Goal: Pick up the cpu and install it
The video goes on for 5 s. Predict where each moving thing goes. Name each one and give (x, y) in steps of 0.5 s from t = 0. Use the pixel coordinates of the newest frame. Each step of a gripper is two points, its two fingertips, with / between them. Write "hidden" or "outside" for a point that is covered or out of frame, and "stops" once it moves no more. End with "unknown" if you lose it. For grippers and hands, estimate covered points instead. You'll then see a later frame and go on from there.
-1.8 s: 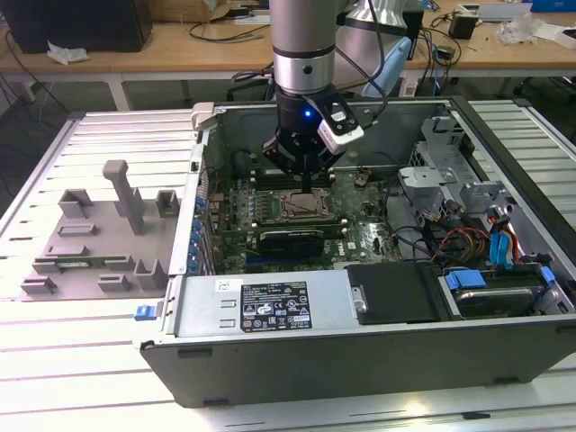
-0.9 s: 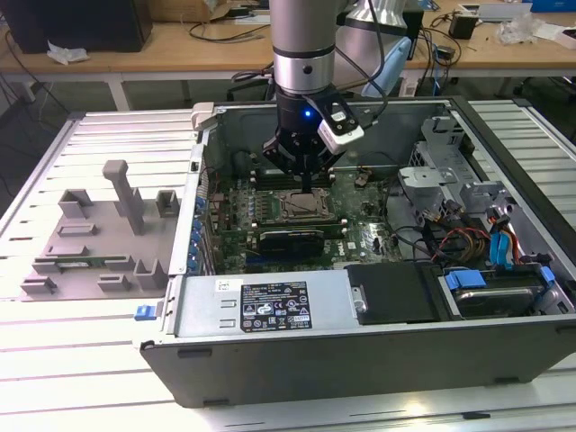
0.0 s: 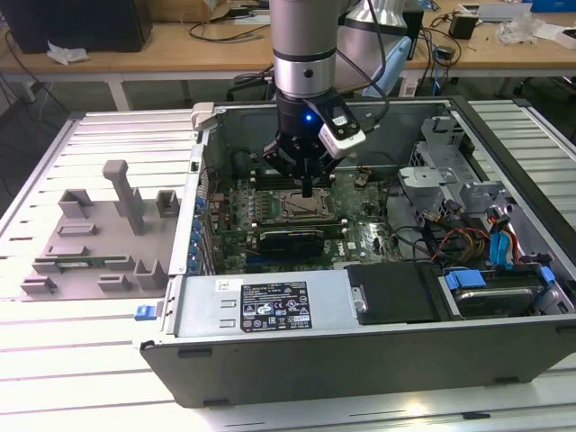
gripper: (308, 195)/(307, 195) (308, 196)/(307, 196) (308, 196)/(307, 196) (308, 197)/(308, 197) (307, 200)/(307, 200) (302, 201)/(301, 201) (296, 203)/(295, 203) (294, 205)/(294, 205) stops

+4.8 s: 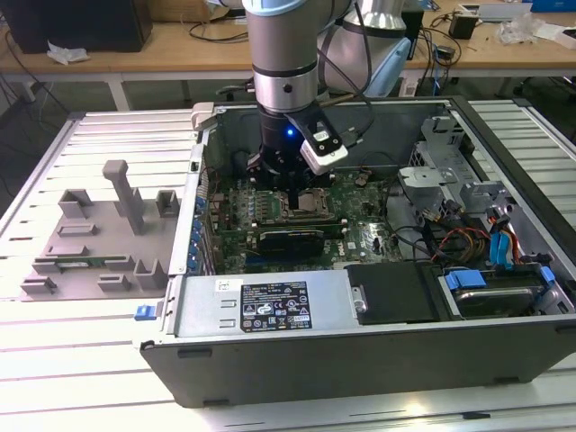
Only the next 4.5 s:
gripper: (294, 207)/(294, 207) (295, 208)/(294, 208) (291, 209)/(290, 209) (286, 212)/(285, 212) stops

